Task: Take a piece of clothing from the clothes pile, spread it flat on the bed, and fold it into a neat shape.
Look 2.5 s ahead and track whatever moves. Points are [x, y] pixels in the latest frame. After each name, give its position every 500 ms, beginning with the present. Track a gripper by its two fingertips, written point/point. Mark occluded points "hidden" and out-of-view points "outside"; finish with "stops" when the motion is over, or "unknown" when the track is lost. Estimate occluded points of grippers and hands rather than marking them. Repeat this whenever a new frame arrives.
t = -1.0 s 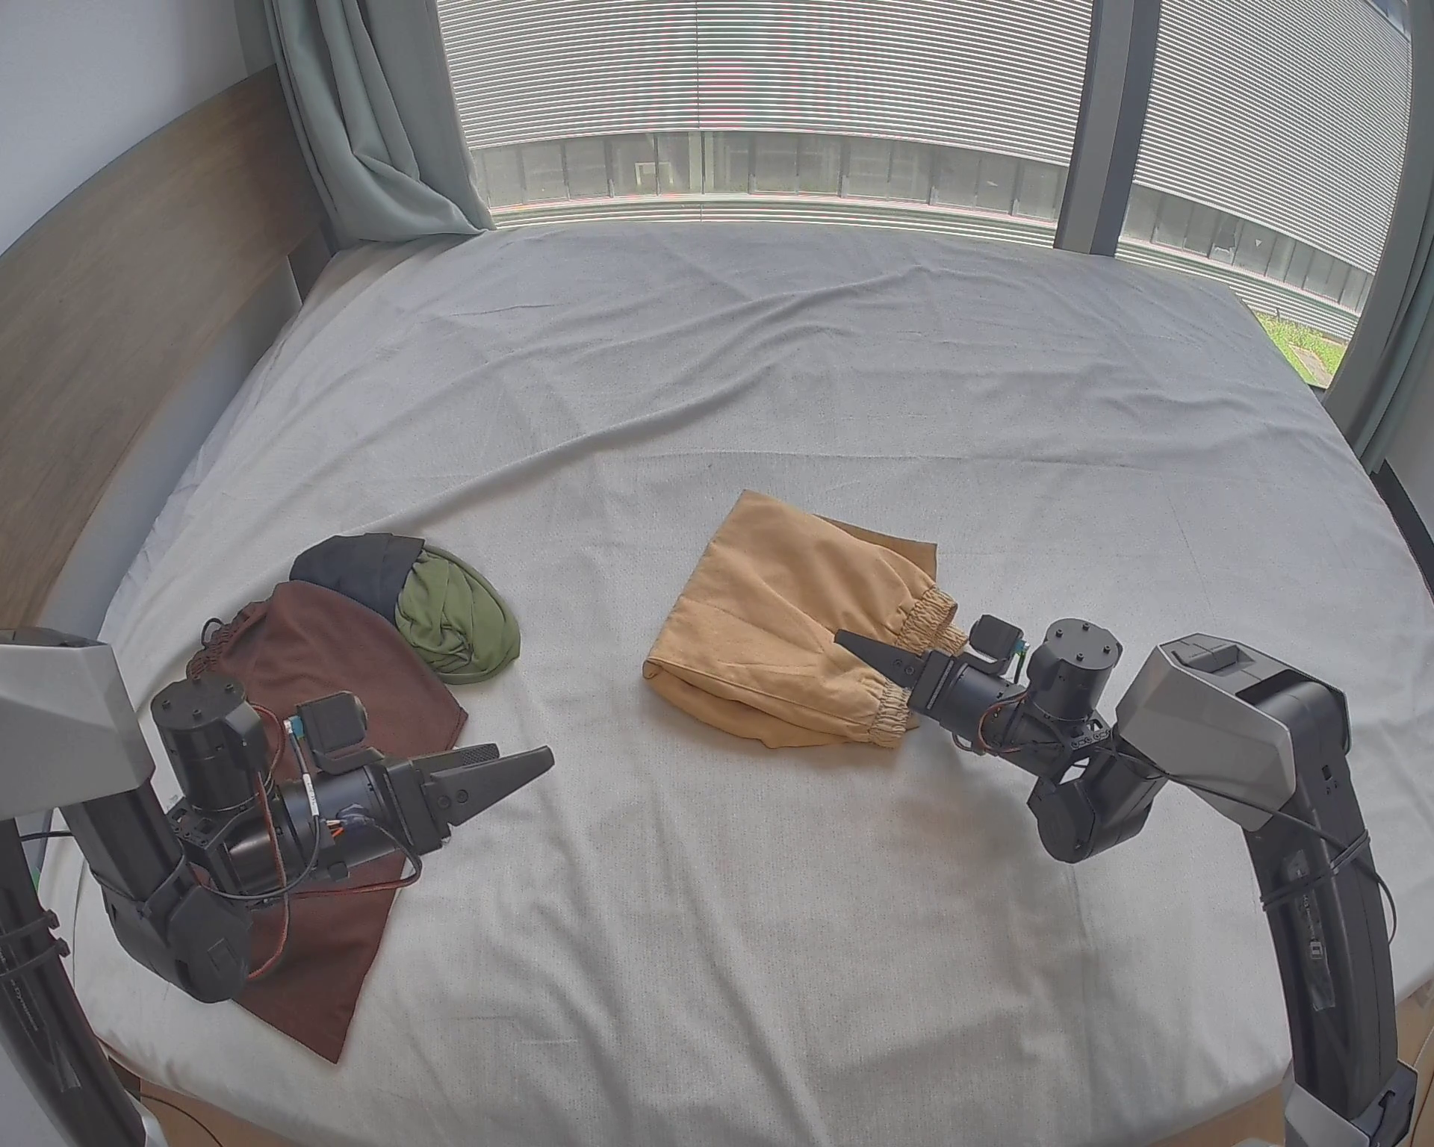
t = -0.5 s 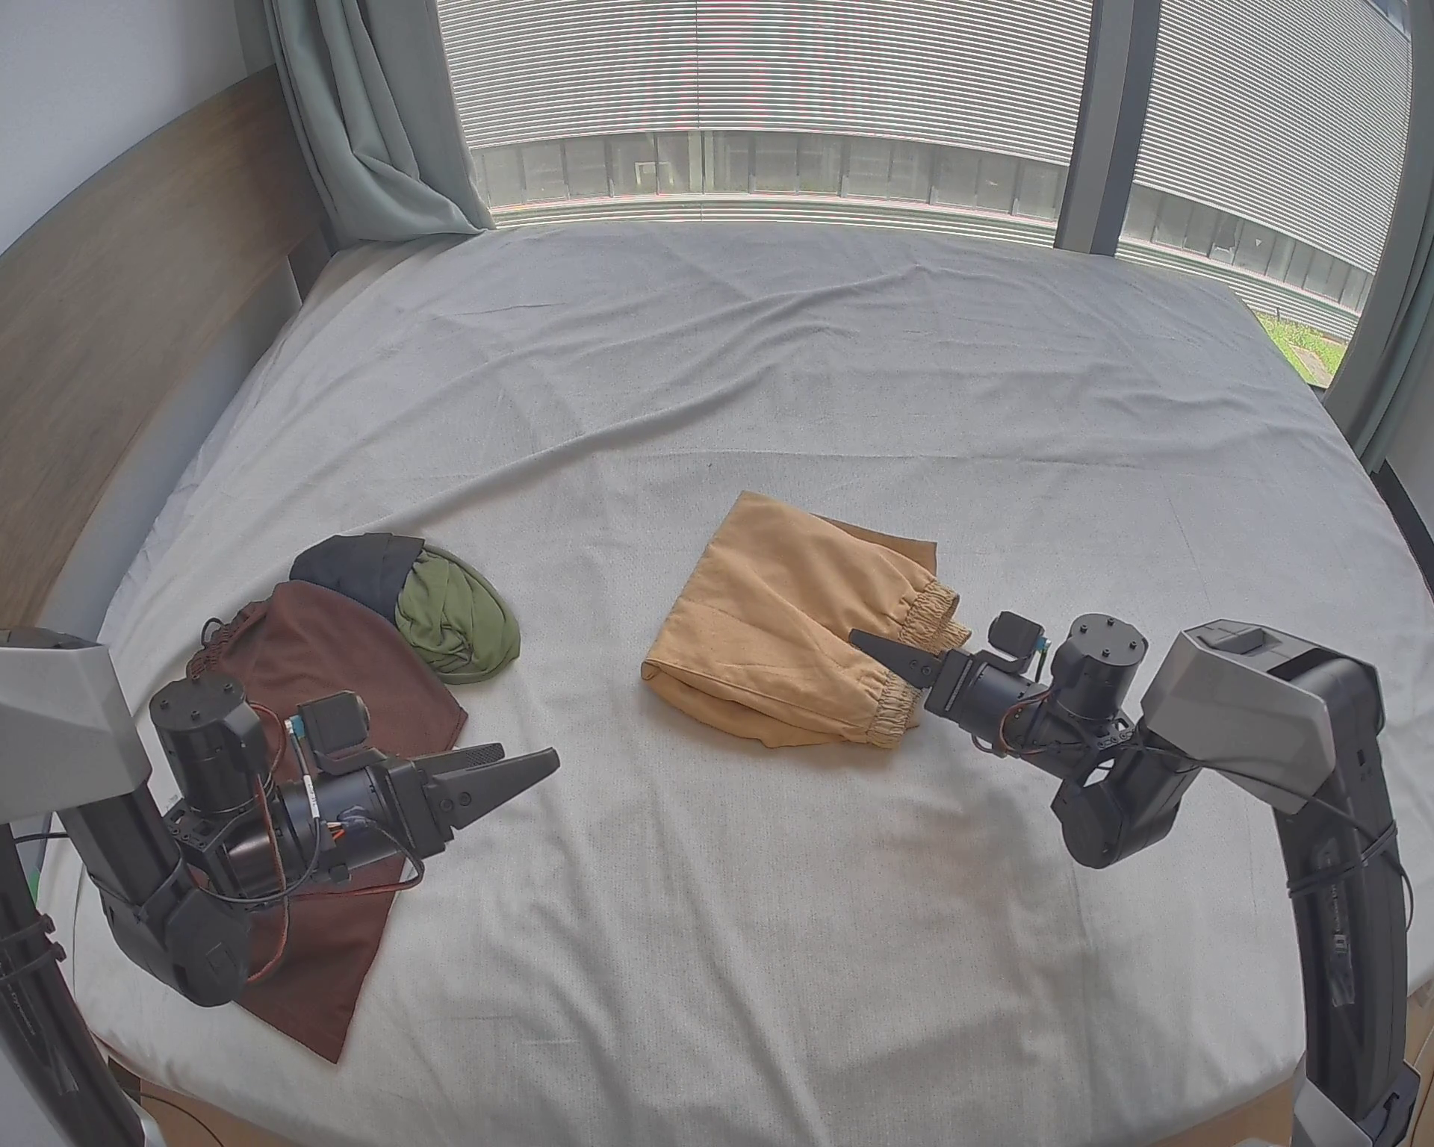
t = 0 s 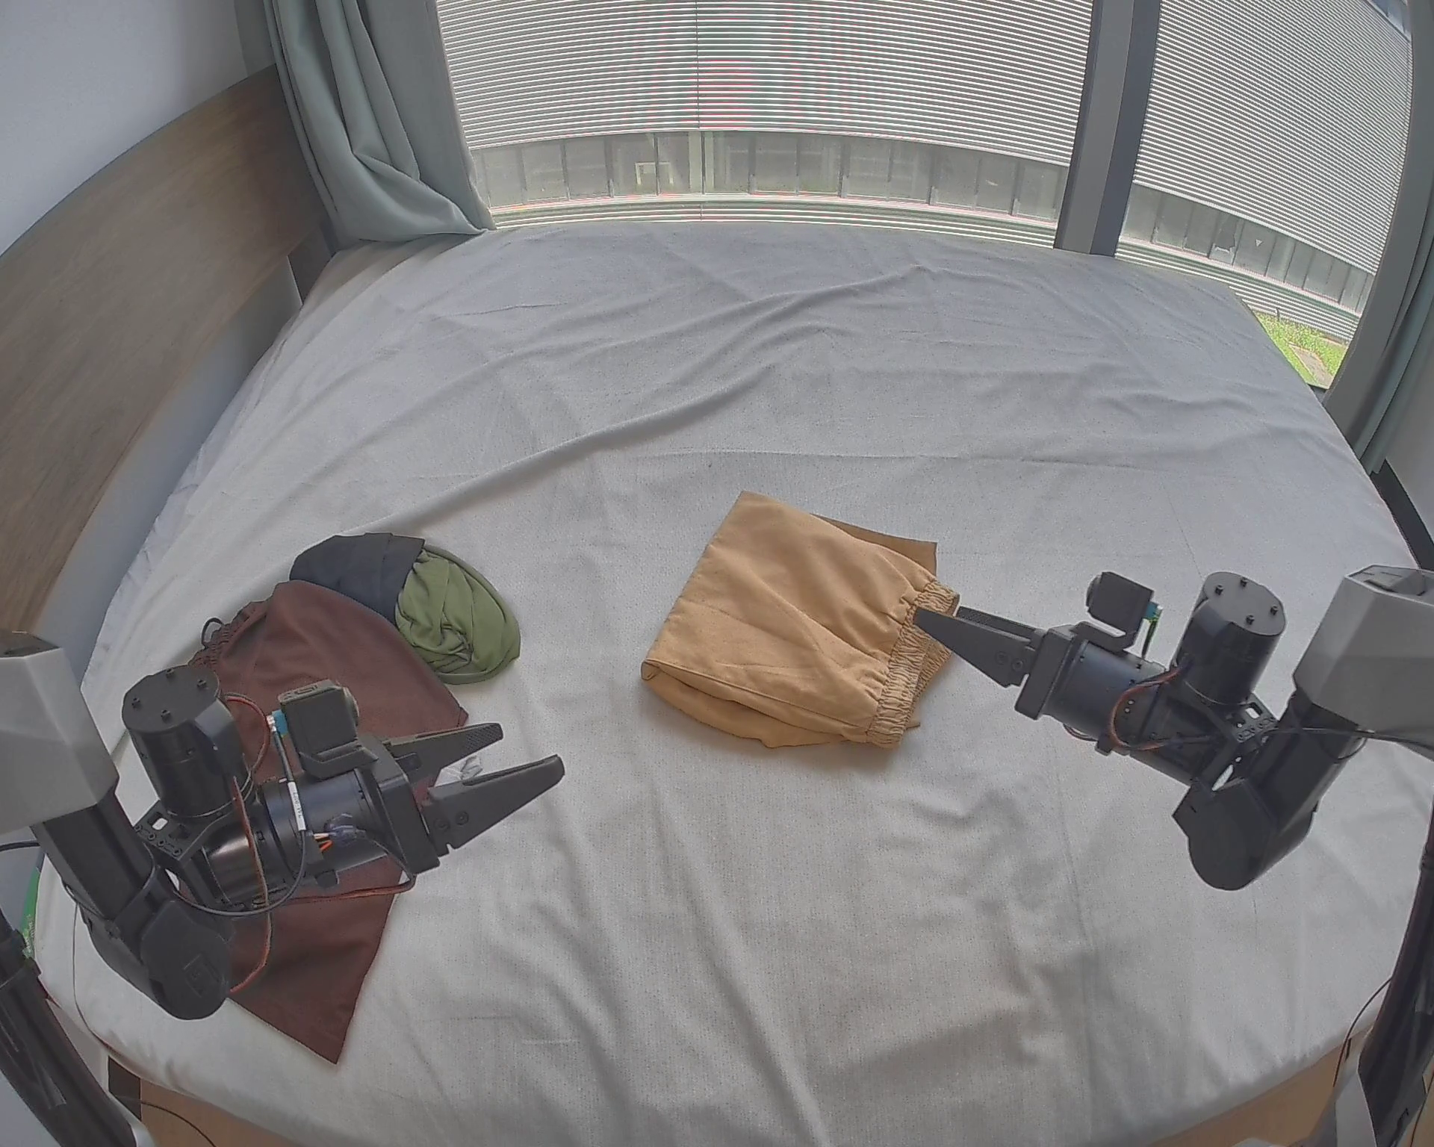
robot's left gripper: [499, 734]/[557, 771] [501, 746]/[563, 835] [446, 783]/[489, 968] [326, 867]/[351, 1101] [217, 1047]/outside [133, 977]/[219, 1108]
robot's right gripper: [920, 612]/[962, 611] [1002, 718]/[1061, 658] [1204, 697]/[1251, 616] [1358, 810]/[1394, 715] [1350, 984]/[1415, 872] [1355, 955]/[1430, 904]

